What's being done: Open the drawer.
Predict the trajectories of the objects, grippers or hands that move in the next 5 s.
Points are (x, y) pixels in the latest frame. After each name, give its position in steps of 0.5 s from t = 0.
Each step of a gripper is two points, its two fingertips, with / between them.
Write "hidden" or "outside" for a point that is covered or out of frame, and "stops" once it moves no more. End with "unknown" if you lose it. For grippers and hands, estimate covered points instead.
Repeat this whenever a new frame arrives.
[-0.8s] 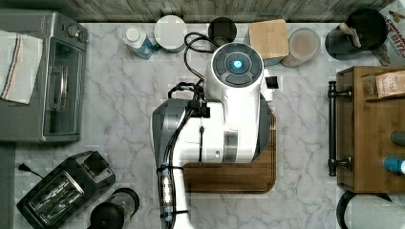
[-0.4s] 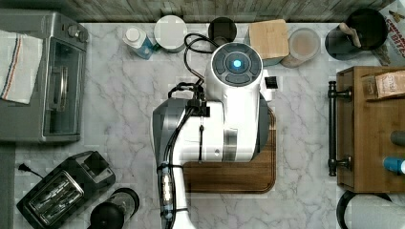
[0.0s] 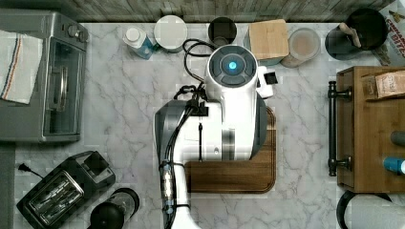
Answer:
wooden drawer with black handle: (378, 128) (378, 128) (378, 128) (378, 128) (378, 128) (378, 128) (378, 128) (378, 128) (377, 128) (368, 128) (341, 128)
gripper: (241, 111)/(213, 97) (276, 106)/(245, 102) (332, 113)/(302, 106) (360, 122)/(330, 117) (355, 119)/(325, 116) (353, 118)/(323, 117) (340, 124)/(313, 121) (339, 124)/(312, 121) (337, 130)/(310, 128) (327, 130)/(302, 129) (300, 130)/(275, 130)

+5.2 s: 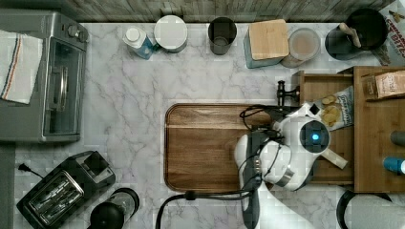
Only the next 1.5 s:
wooden drawer with black handle: (328, 128) (313, 128) stops
gripper: (285, 129)/(260, 128) (271, 129)/(246, 126) stops

